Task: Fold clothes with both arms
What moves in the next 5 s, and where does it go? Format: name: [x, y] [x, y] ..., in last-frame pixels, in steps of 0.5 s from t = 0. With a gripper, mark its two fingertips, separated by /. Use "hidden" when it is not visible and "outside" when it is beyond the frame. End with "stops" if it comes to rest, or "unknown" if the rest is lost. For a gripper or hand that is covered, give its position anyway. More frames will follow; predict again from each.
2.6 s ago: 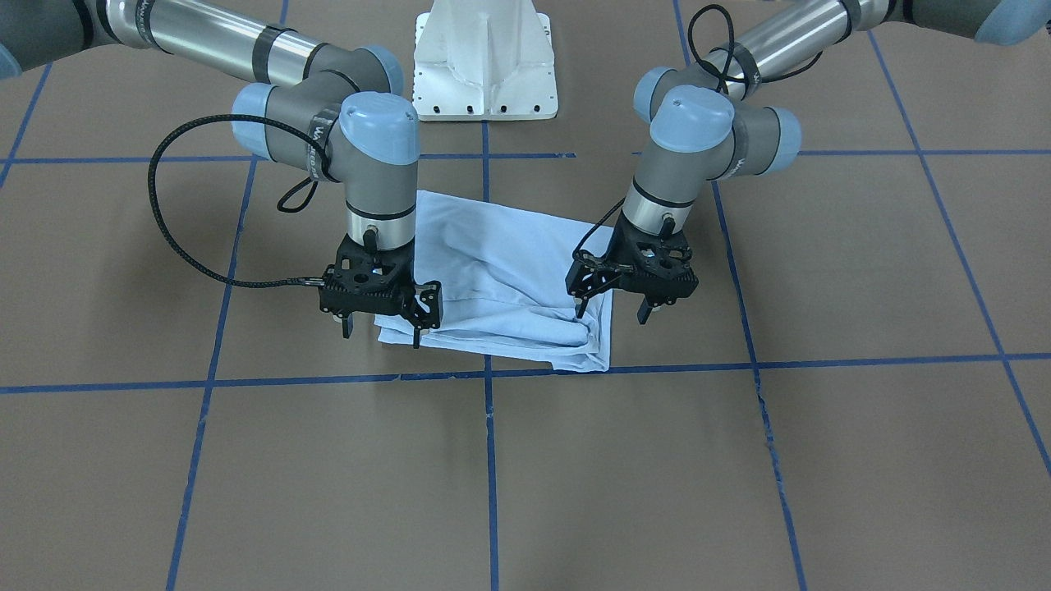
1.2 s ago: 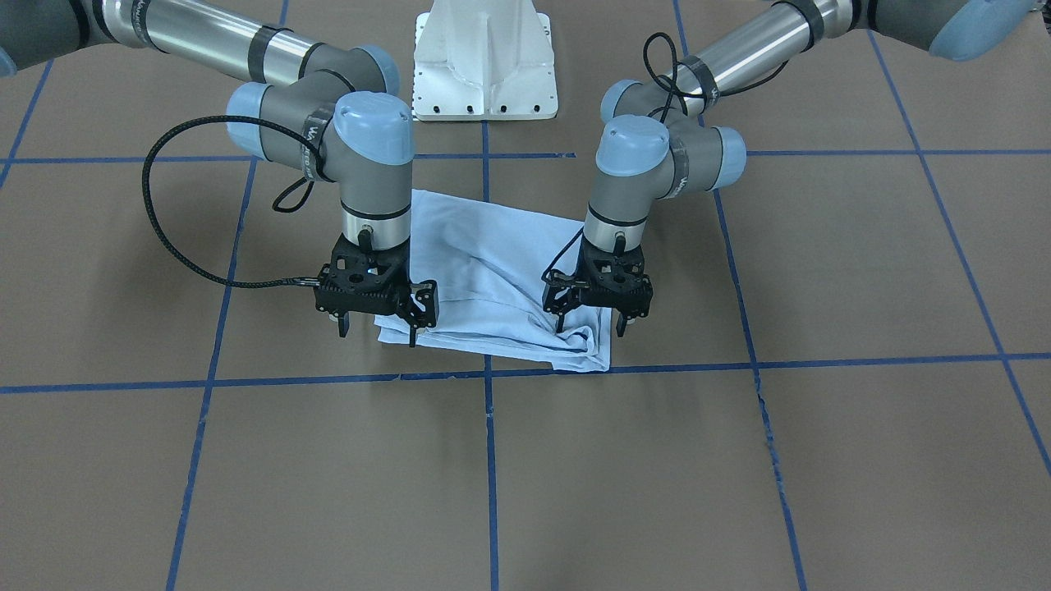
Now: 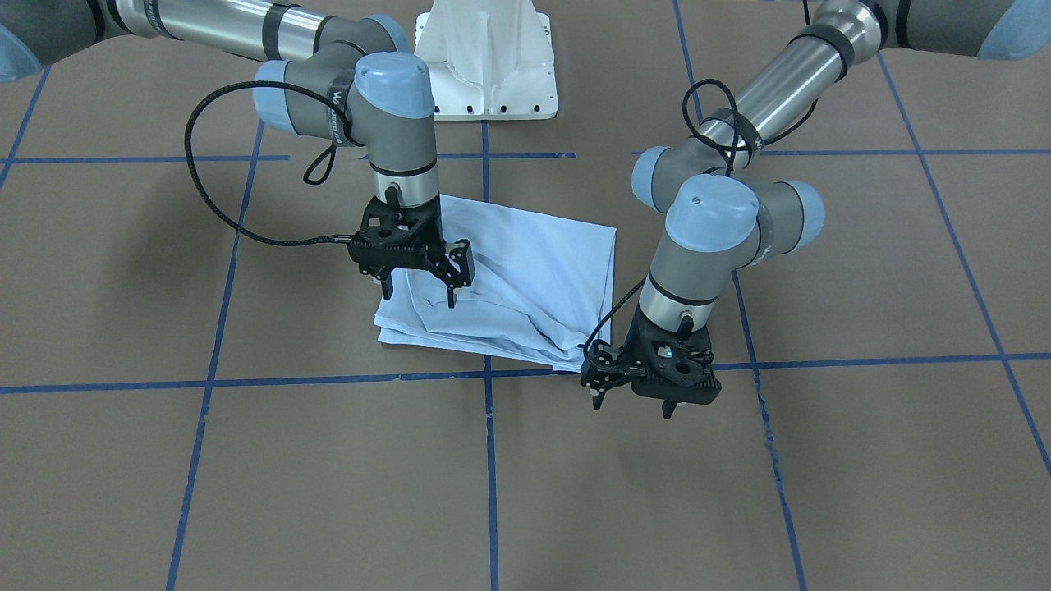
light blue folded garment: [499, 282] [499, 282] [499, 282] [498, 283] [492, 287] [487, 290] [468, 303] stops
robot's left gripper: [661, 414]/[597, 405] [675, 417]/[610, 408] [678, 412]/[614, 402] [682, 410]/[618, 400] [681, 409]/[617, 399] [679, 408]/[615, 398] [678, 407]/[614, 397] [677, 403]/[613, 393] [700, 366]/[638, 352] [868, 335]/[797, 312] outside/[1046, 263]
robot's right gripper: [451, 303]/[392, 296] [439, 303]/[404, 299] [436, 319]/[403, 316] [437, 324]/[416, 323] [427, 324]/[427, 324] [401, 341]/[401, 341] [377, 358]/[377, 358] [373, 372]/[352, 370] [320, 364]/[251, 364] [60, 322]/outside outside

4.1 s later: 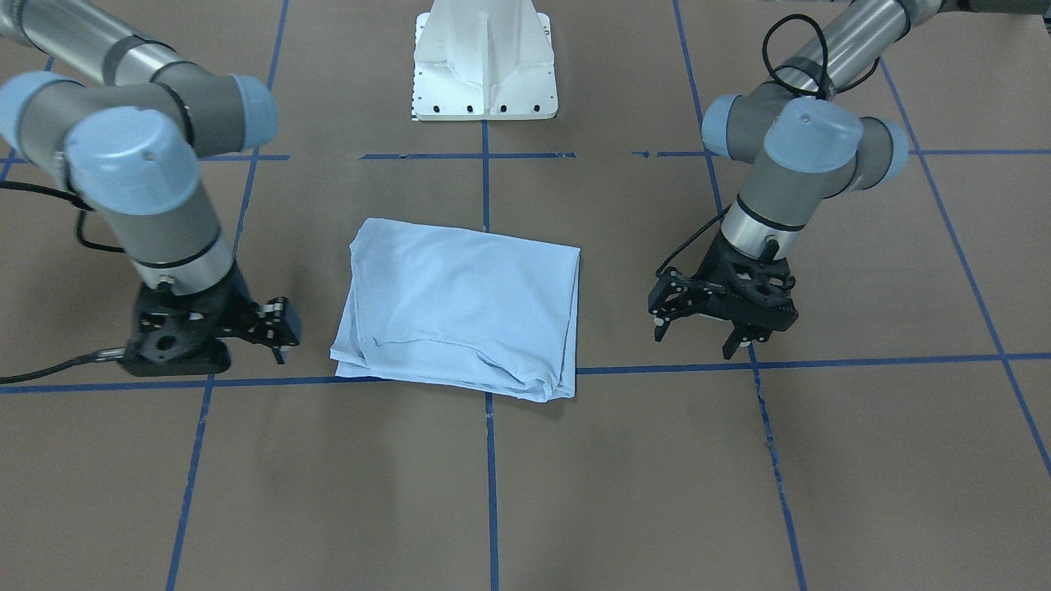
robot's left gripper: [714, 358]/[652, 342] [919, 328]/[844, 304] outside outside outside outside stops
robot's right gripper: [287, 358]/[212, 361] [6, 312]/outside outside outside outside stops

